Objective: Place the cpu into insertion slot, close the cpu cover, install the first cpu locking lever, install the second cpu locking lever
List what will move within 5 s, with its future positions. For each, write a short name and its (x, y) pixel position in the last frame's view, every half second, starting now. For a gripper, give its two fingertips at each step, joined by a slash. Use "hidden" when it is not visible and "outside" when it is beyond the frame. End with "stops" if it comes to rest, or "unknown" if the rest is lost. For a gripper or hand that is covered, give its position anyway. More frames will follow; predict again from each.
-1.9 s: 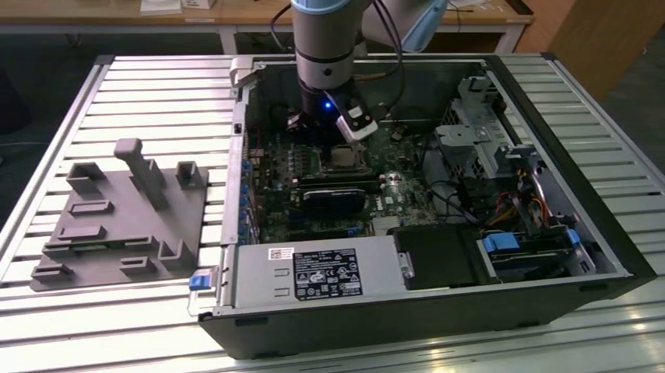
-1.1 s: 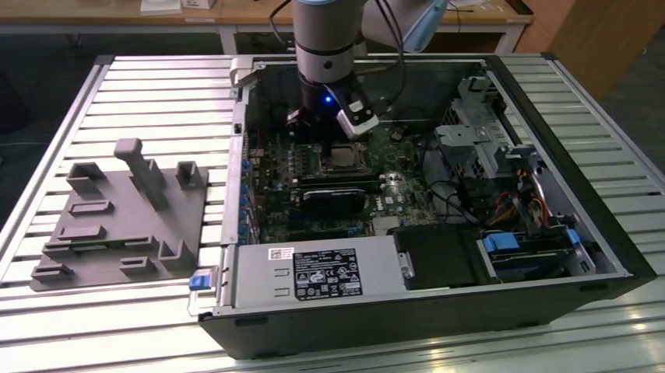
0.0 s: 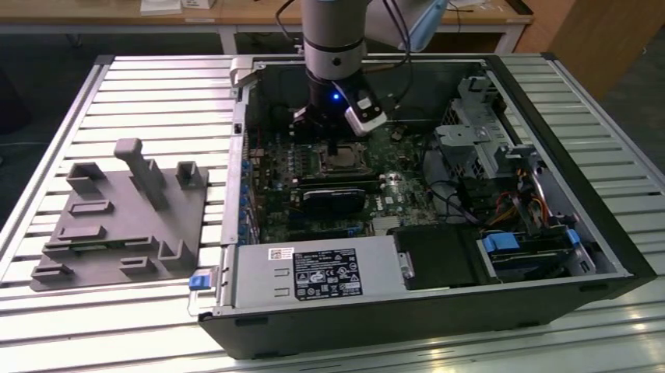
gripper: (335, 155)/(334, 155) (341, 155)/(341, 155) (343, 154)/(342, 154) (343, 151)/(343, 151) (344, 146)/(343, 146) (344, 141)/(344, 142) stops

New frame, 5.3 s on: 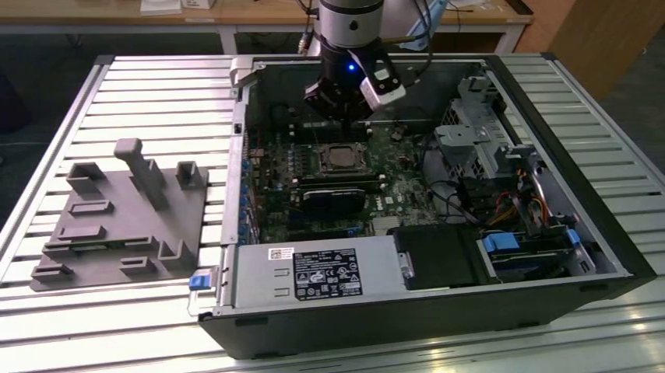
gripper: (345, 139)/(345, 139) (345, 139)/(345, 139) (342, 140)/(342, 140) (336, 140)/(335, 140) (330, 140)/(329, 140) (322, 141)/(322, 141) (316, 141)/(316, 141) (311, 142)/(310, 142) (307, 138)/(306, 138) (304, 131)/(303, 131) (303, 130)/(302, 130)

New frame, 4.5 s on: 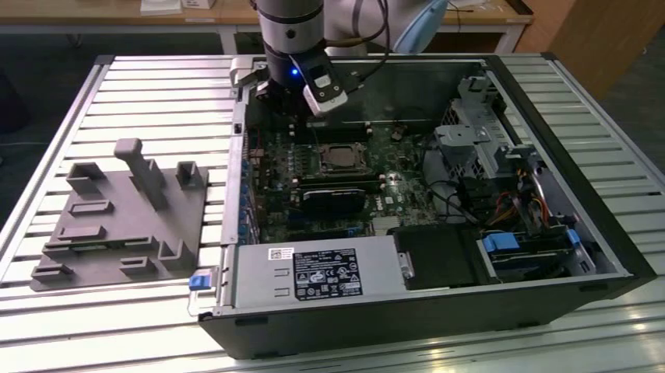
metal CPU locking lever: (315, 135) (315, 135) (315, 135) (315, 135) (315, 135) (317, 134) (319, 132) (325, 133) (336, 137) stops
gripper: (304, 131)/(303, 131) (303, 130)/(302, 130) (303, 131)/(302, 131) (303, 128)/(302, 128) (303, 127)/(302, 127) (306, 127)/(305, 127) (313, 127)/(313, 127) (322, 127)/(322, 127) (330, 127)/(330, 127) (336, 130)/(336, 130) (338, 135)/(337, 135)

